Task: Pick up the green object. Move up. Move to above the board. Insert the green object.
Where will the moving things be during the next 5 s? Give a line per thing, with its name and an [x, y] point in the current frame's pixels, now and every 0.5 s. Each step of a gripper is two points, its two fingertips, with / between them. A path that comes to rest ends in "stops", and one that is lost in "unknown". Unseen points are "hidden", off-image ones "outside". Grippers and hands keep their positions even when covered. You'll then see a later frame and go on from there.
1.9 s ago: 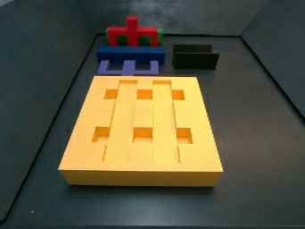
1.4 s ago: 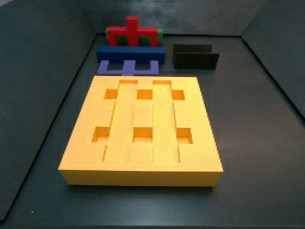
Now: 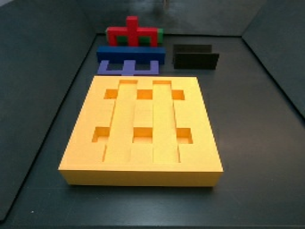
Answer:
white robot gripper: [165, 9]/[149, 0] [161, 14]/[146, 5] [155, 17]/[144, 7] [151, 19]/[144, 9] [149, 24]/[146, 14] [148, 29]/[147, 19] [147, 35]/[146, 25] [147, 38]/[147, 29] [147, 40]/[147, 30] [146, 40]/[145, 31] [144, 40]/[144, 31]

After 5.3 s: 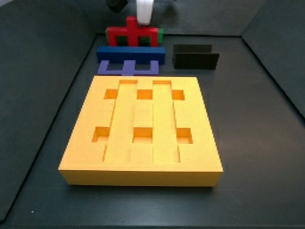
green rectangular bar: [134, 36] [134, 36] [135, 35] [135, 35] [135, 33] [135, 21] hidden hidden hidden hidden hidden
white robot gripper: [143, 41]/[143, 32] [143, 40]/[143, 33] [143, 39]/[143, 33] [143, 39]/[143, 33] [143, 36]/[143, 31] [143, 24]/[143, 18] outside outside outside outside outside

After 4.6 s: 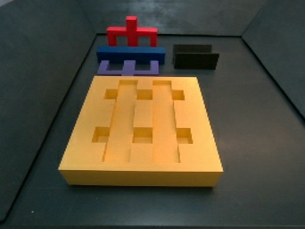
green rectangular bar: hidden hidden hidden [139, 8] [136, 41] [137, 76] [132, 95] [125, 103] [120, 109] [119, 111] [120, 113]
white robot gripper: outside outside outside outside [156, 23]/[124, 23] [153, 60]/[125, 59] [148, 78]/[122, 77] [140, 86]/[115, 86] [135, 92]/[110, 91] [134, 94]/[109, 94] [135, 97]/[111, 96]

